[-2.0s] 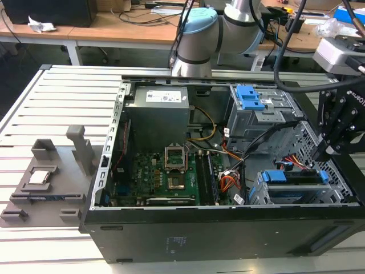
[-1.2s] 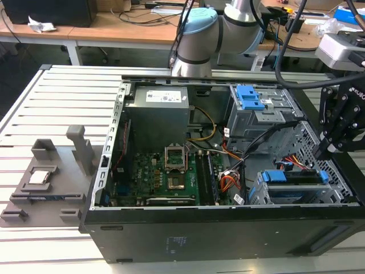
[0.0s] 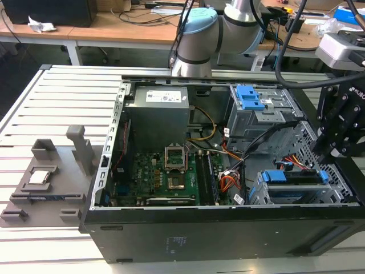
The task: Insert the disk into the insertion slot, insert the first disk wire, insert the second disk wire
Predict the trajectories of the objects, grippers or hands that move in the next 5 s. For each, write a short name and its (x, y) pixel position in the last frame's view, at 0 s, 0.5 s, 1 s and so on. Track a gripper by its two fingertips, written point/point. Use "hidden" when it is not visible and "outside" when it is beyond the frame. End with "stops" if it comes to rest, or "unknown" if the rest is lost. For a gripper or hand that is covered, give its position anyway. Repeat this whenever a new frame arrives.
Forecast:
gripper: (321, 151)/(325, 158) (315, 149)/(323, 161) (302, 152)/(310, 164) (287, 159)/(294, 171) (285, 161)/(293, 173) (286, 163)/(291, 171) (288, 166)/(290, 169) (295, 165)/(297, 168) stops

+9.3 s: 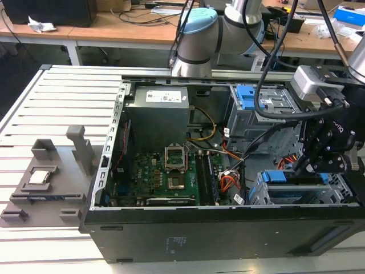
gripper: (302, 169)/(304, 173) (302, 169)/(304, 173) (304, 165)/(307, 173) (306, 163)/(309, 171) (304, 165)/(309, 173) (303, 166)/(309, 173) (303, 166)/(309, 173) (299, 161)/(307, 172) (298, 163)/(306, 173) (297, 164)/(306, 174) (298, 166)/(307, 177)

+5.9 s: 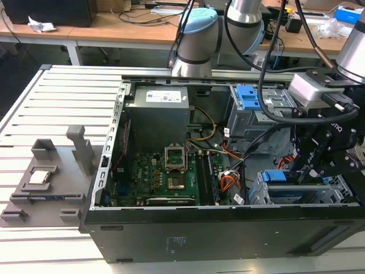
gripper: (298, 168)/(307, 178) (300, 171)/(304, 176) (301, 171)/(304, 175) (300, 169)/(303, 174) (298, 169)/(302, 173) stops

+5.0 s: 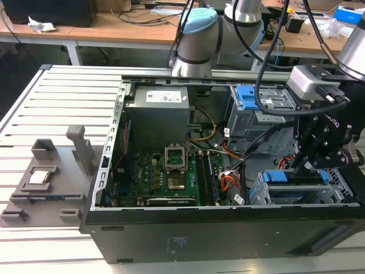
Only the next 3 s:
gripper: (299, 166)/(302, 171) (299, 167)/(302, 171) (300, 168)/(303, 173) (300, 169)/(303, 173) (300, 165)/(306, 173) (306, 165)/(307, 166) (307, 164)/(307, 165)

